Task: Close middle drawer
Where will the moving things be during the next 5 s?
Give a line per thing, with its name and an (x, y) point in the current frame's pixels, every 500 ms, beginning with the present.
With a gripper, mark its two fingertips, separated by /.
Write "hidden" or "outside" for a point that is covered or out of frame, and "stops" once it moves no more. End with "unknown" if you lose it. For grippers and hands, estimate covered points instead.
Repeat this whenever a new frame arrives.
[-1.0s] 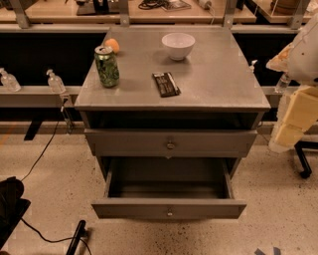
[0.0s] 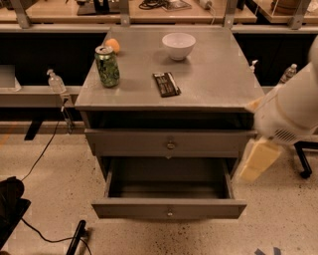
robot gripper: (246, 107)/(243, 179) (245, 123)/(242, 192) (244, 139)/(240, 204) (242, 155)/(240, 218) (238, 161)/(240, 225) (232, 168)/(237, 228) (222, 188)/(230, 237) (211, 207)/(222, 245) (206, 227)/(212, 244) (204, 230)/(206, 237) (205, 221)/(207, 226)

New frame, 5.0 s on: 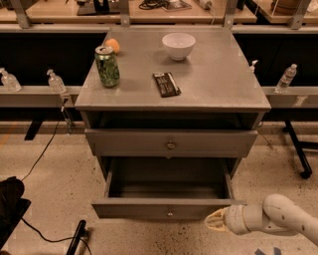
gray middle drawer with round knob: (169, 188) (169, 186) (169, 178) (169, 178) (169, 177) (169, 175) (169, 173) (169, 171) stops
robot gripper: (205, 221)/(207, 226) (203, 215)/(205, 220) (200, 206)/(202, 211) (199, 205)/(201, 210) (197, 199)/(199, 203) (195, 193)/(196, 197) (194, 189)/(195, 193) (195, 185)/(196, 190) (196, 184)/(197, 188) stops

